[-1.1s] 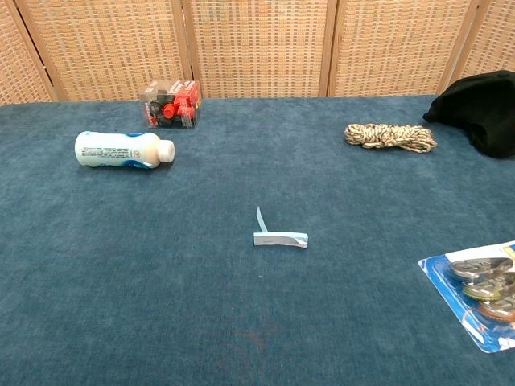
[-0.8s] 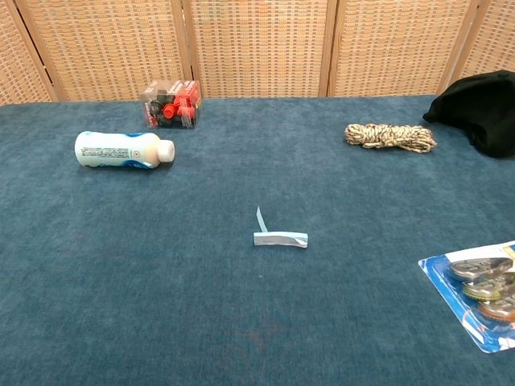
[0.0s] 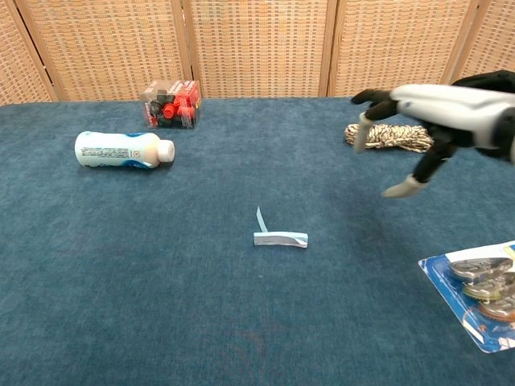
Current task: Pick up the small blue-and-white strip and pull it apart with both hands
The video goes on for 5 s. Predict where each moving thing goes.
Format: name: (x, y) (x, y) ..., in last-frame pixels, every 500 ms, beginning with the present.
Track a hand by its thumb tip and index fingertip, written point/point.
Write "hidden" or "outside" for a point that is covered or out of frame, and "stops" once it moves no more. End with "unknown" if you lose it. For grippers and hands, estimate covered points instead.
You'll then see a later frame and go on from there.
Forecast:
blue-and-white paper strip: (281, 239) (281, 239) (281, 239) (281, 239) (280, 238) (278, 239) (271, 224) (260, 187) (254, 177) (253, 174) (257, 173)
thin light-blue paper slip: (262, 221) (262, 221) (262, 221) (262, 221) (262, 221) (258, 222) (247, 210) (234, 174) (227, 166) (227, 161) (230, 162)
left robot hand: outside outside outside outside outside outside outside (11, 105)/(36, 10) (144, 135)/(167, 84) (205, 159)/(221, 127) (222, 161)/(231, 141)
right robot hand: (385, 195)/(358, 151) (296, 231)/(282, 200) (297, 235)/(287, 214) (295, 239)/(287, 223) (297, 242)/(294, 229) (295, 241)/(293, 231) (288, 221)/(286, 214) (278, 183)/(275, 175) (272, 172)/(269, 164) (271, 169)/(269, 161) (274, 168)/(273, 161)

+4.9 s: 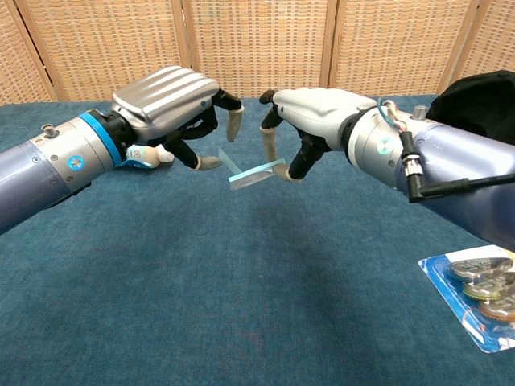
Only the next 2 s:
blue-and-white paper strip: (257, 174) (256, 171) (264, 167) (285, 174) (285, 197)
thin light-blue paper slip: (229, 162) (235, 159) (236, 156) (134, 154) (87, 181)
left robot hand: (220, 162)/(231, 139) (230, 158)/(233, 147) (233, 157)/(232, 151) (128, 153)/(124, 148) (52, 155)/(63, 90)
right robot hand: (274, 168)/(273, 161) (274, 166)/(273, 159) (282, 162)/(280, 155) (301, 169)/(299, 162) (328, 167)/(311, 111)

